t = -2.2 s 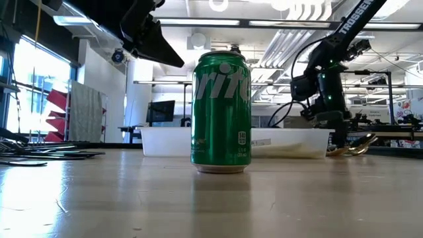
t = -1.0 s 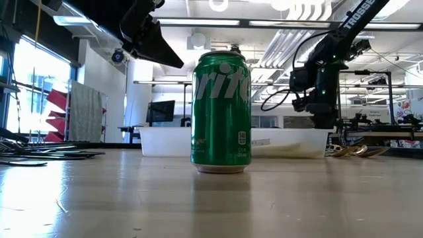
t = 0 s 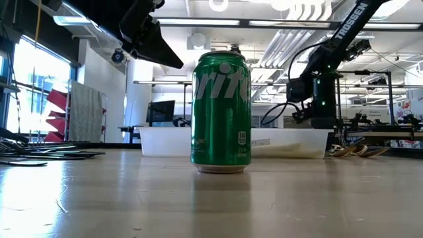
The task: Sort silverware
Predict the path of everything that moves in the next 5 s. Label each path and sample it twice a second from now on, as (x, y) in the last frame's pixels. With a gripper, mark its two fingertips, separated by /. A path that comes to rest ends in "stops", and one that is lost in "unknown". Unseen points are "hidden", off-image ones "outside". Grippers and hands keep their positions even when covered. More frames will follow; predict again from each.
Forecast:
gold spoon with green handle: (325, 149) (292, 106) (252, 125) hidden hidden hidden hidden hidden hidden hidden hidden
gold spoon with green handle: (358, 153) (358, 153) (358, 153) (358, 153) (358, 153) (358, 153) (358, 153) (357, 150) (351, 138) (321, 114) (270, 117)
robot's right gripper: (327, 153)/(327, 153) (285, 108)/(285, 108) (250, 125)/(250, 125) (253, 138)/(253, 138) (259, 106)/(258, 106) (312, 99)/(312, 101) (344, 136)/(345, 136) (353, 154)/(354, 153) (350, 156)/(350, 156) (322, 116)/(322, 116) (264, 116)/(264, 116)

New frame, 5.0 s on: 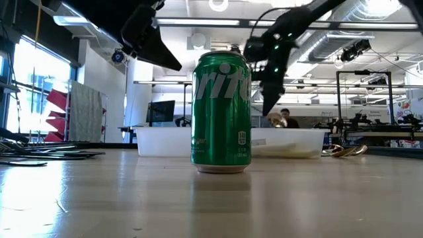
gold spoon with green handle: (337, 153) (337, 153) (337, 153) (337, 153) (337, 153) (337, 153) (337, 153) (338, 153) (338, 145) (319, 125) (282, 118)
gold spoon with green handle: (348, 151) (348, 151) (348, 151) (348, 151) (348, 151) (348, 151) (348, 151) (354, 152) (364, 152) stops
gold spoon with green handle: (344, 152) (344, 152) (344, 152) (344, 152) (344, 152) (344, 152) (344, 152) (349, 152) (358, 153) stops
robot's left gripper: (181, 68)/(181, 68) (178, 72)/(178, 72) stops
robot's right gripper: (264, 116)/(264, 116) (255, 133)/(255, 133) (261, 134)/(259, 134) (267, 107)/(265, 107) (293, 92)/(292, 93) (323, 130)/(326, 130) (317, 146)/(321, 145) (322, 157)/(324, 156) (331, 147)/(331, 147) (319, 122)/(319, 122) (270, 111)/(270, 111)

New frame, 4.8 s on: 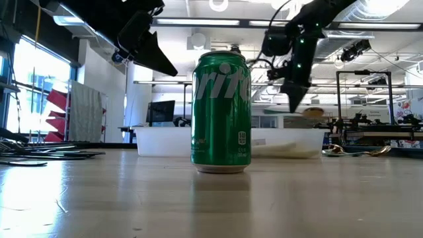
gold spoon with green handle: (297, 113) (258, 126) hidden hidden hidden hidden hidden hidden hidden hidden hidden
gold spoon with green handle: (364, 152) (364, 152) (364, 152) (364, 152) (364, 152) (366, 152) (372, 151) (379, 150) (380, 151) (372, 154) (369, 154)
gold spoon with green handle: (358, 153) (358, 153) (358, 153) (358, 153) (358, 153) (359, 153) (365, 152) (370, 152) (372, 153) (366, 154) (364, 155)
robot's right gripper: (292, 113)/(292, 113) (255, 127)/(255, 127) (251, 130)/(251, 128) (267, 106)/(264, 103) (335, 123)/(330, 121) (330, 134)/(324, 131) (369, 151)/(360, 150) (376, 154)/(376, 154) (379, 153)/(376, 153) (361, 155)/(357, 154) (364, 158)/(359, 158)

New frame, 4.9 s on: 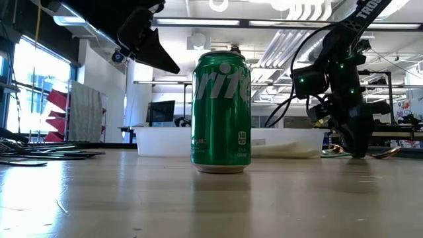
gold spoon with green handle: (368, 154) (374, 155) (377, 155) (383, 149) (389, 142) (399, 126) (304, 119) hidden hidden hidden hidden
gold spoon with green handle: (364, 155) (368, 155) (359, 156) (356, 155) (354, 154) (364, 157) (366, 158) stops
robot's left gripper: (179, 71)/(179, 71) (179, 71)/(179, 71) (179, 72)/(179, 72) (179, 72)/(179, 72) (180, 71)/(180, 71) (185, 63)/(185, 63) (184, 61)/(184, 61) (183, 62)/(183, 62) (180, 67)/(180, 67) stops
robot's right gripper: (363, 158)/(359, 158) (374, 148)/(369, 151) (372, 150)/(367, 152) (372, 157)/(366, 157) (374, 161)/(374, 161) (416, 119)/(416, 119) (286, 112)/(286, 112) (248, 132)/(248, 132) (251, 130)/(249, 129) (269, 87)/(266, 91) (330, 113)/(332, 119)

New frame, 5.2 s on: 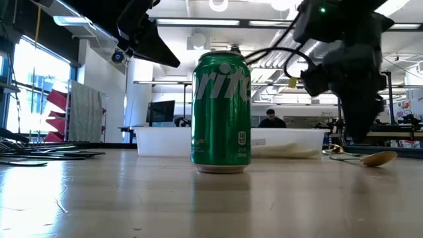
white plastic cutlery tray: (230, 142) (230, 142) (229, 142) (215, 142) (192, 142) (177, 142) (190, 142) (205, 142) (220, 140) (224, 134) (224, 142)
gold spoon with green handle: (368, 159) (368, 159) (370, 159) (356, 144) (329, 119) (309, 100) (314, 108) (319, 113) (319, 103) (306, 102) (284, 100)
robot's left gripper: (180, 64)/(180, 64) (180, 64)/(180, 64) (179, 64)/(179, 64) (179, 64)/(179, 64) (172, 77)/(172, 77) (161, 110)/(161, 110) (169, 133)/(165, 134) (202, 140)/(202, 141) (210, 142)/(209, 143) (214, 122)/(212, 122) (214, 108)/(214, 110)
robot's right gripper: (352, 137)/(356, 142) (352, 149)/(362, 151) (361, 171)/(368, 171) (381, 149)/(381, 149) (311, 106)/(311, 106) (302, 106)/(302, 106) (308, 124)/(308, 124) (317, 113)/(317, 113) (317, 106)/(317, 106) (295, 102)/(295, 102) (278, 99)/(278, 99)

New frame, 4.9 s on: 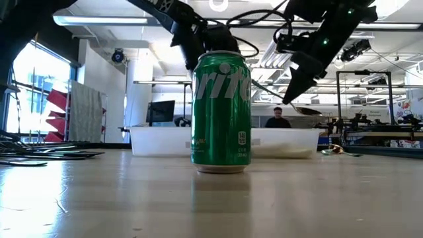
gold spoon with green handle: (290, 102) (260, 90) (250, 119) hidden hidden hidden hidden hidden hidden hidden hidden
robot's left gripper: (218, 117)/(217, 118) (194, 50)/(196, 47) (176, 36)/(179, 35) (152, 60)/(158, 59) (153, 72)/(162, 71) (149, 103)/(155, 102) (159, 94)/(163, 94) (158, 94)/(161, 92) (155, 91)/(158, 89) stops
robot's right gripper: (285, 103)/(285, 103) (256, 87)/(256, 87) (249, 115)/(249, 115) (247, 127)/(248, 126) (246, 111)/(249, 106) (300, 94)/(305, 94) (331, 126)/(329, 124) (331, 152)/(324, 149) (327, 144)/(327, 144) (326, 121)/(326, 121) (325, 144)/(330, 142)

